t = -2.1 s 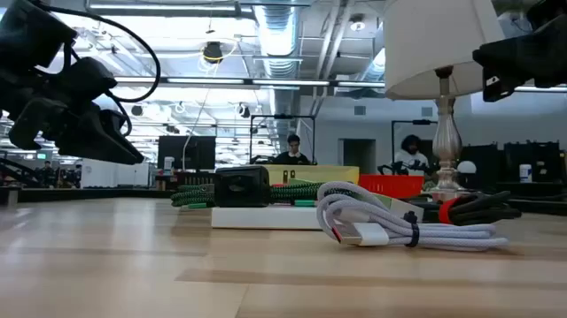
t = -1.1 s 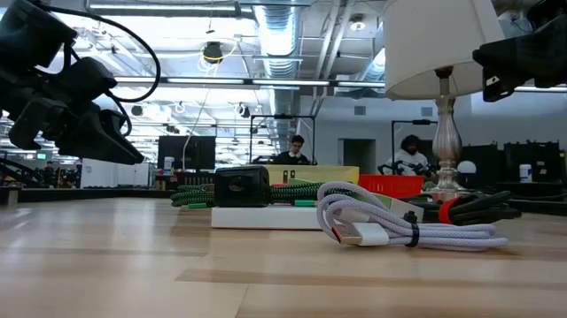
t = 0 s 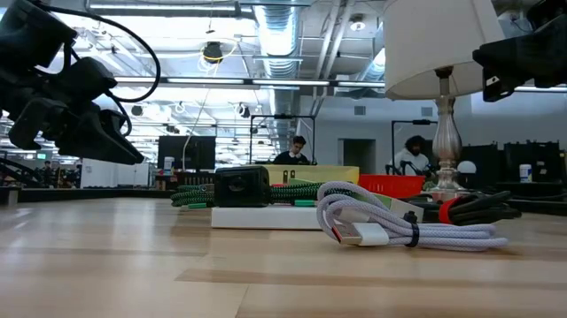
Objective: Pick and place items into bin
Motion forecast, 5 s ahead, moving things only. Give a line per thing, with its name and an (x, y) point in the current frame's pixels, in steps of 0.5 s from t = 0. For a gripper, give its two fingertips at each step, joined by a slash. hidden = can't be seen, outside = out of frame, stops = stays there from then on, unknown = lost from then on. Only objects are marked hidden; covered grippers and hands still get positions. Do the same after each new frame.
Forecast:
robot's right gripper: (480, 53)/(474, 57) (480, 53)/(474, 57) (480, 53)/(474, 57) (479, 46)/(474, 50) (483, 24)/(477, 30) (465, 74)/(459, 80) (468, 122)/(451, 130) (457, 158)/(446, 158) (439, 163)/(430, 160) (427, 184)/(416, 179) (404, 190)/(395, 186)

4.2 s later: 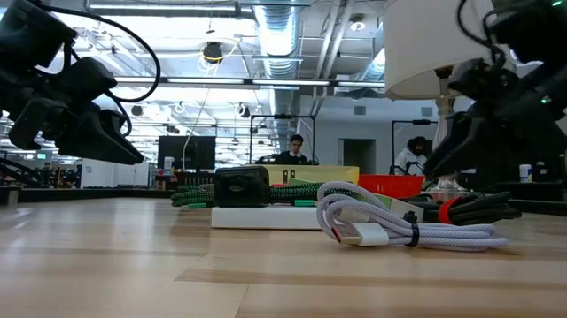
black coiled cable: (409, 201) (409, 201) (409, 201) (409, 201) (409, 201) (423, 195) (418, 177) (378, 149) (337, 122) (308, 118) (299, 142)
robot's right gripper: (435, 176)/(425, 171) (414, 179)/(404, 173) (394, 203)/(386, 198) (378, 220)/(374, 216) (385, 212)/(384, 211) (410, 207)/(408, 205) (417, 185)/(414, 185) (350, 124)/(349, 126) (296, 102)/(300, 105) (297, 120)/(301, 122) (289, 143)/(292, 145)

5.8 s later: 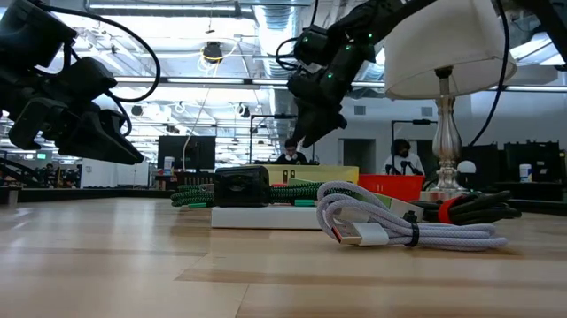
robot's right gripper: (295, 141)/(304, 147) (340, 113)/(347, 121) (373, 98)/(386, 108) (405, 97)/(431, 106) (416, 148)/(454, 151) (451, 151)/(487, 150) (472, 152)/(496, 146) (540, 149)/(549, 141) (458, 105)/(485, 125) (469, 163)/(499, 173) (444, 159)/(474, 171)

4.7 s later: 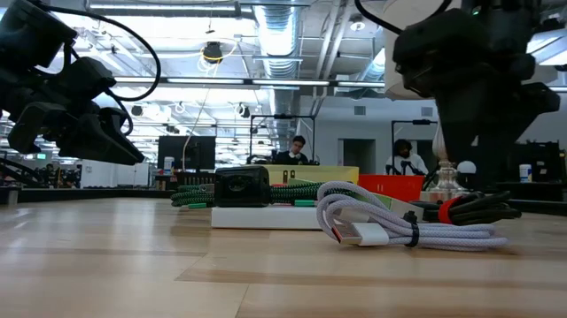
black cable with red strap: (465, 209) (466, 210) (468, 211) (471, 212) (478, 213) (473, 194) (402, 117) (325, 96) hidden hidden hidden
robot's right gripper: (456, 162)/(486, 173) (445, 159)/(474, 171) (468, 210)/(496, 214) (480, 216)/(500, 219) (491, 218)/(494, 218) (498, 205)/(501, 205) (412, 113)/(415, 114) (329, 111)/(331, 112) (314, 151)/(316, 152) (308, 150)/(315, 152) (309, 97)/(317, 98)

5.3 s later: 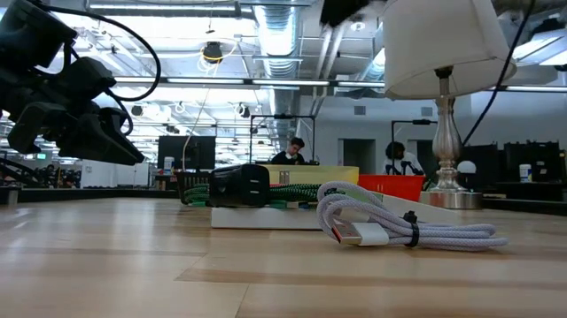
robot's left gripper: (142, 161)/(135, 163) (142, 160)/(135, 163) (142, 159)/(135, 161) (160, 123)/(156, 120) (150, 115)/(137, 108) (158, 142)/(131, 139) (196, 136)/(167, 138) (206, 157)/(174, 162) (214, 160)/(184, 165) (217, 172)/(184, 177) (216, 187)/(183, 191)
robot's right gripper: (323, 25)/(330, 28) outside outside outside outside outside outside outside outside stops

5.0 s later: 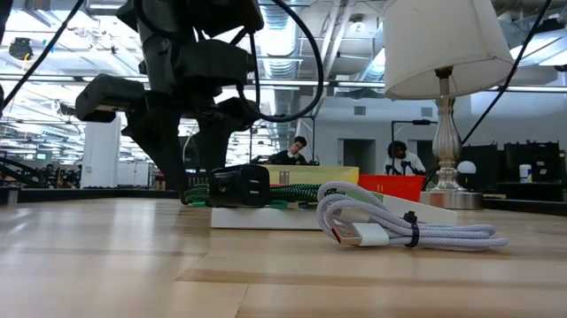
green braided cable: (262, 195) (262, 195) (262, 195) (262, 195) (262, 195) (263, 194) (266, 189) (271, 164) (282, 121) (294, 89) (300, 79)
robot's left gripper: (216, 187)/(183, 191) (217, 188)/(185, 191) (218, 188)/(187, 191) (223, 188)/(193, 192) (220, 201)/(190, 204) (211, 202)/(205, 202) (214, 197)/(212, 197) (218, 175)/(215, 176) (237, 126)/(236, 127) (268, 95)/(268, 96) (269, 106)/(269, 106)

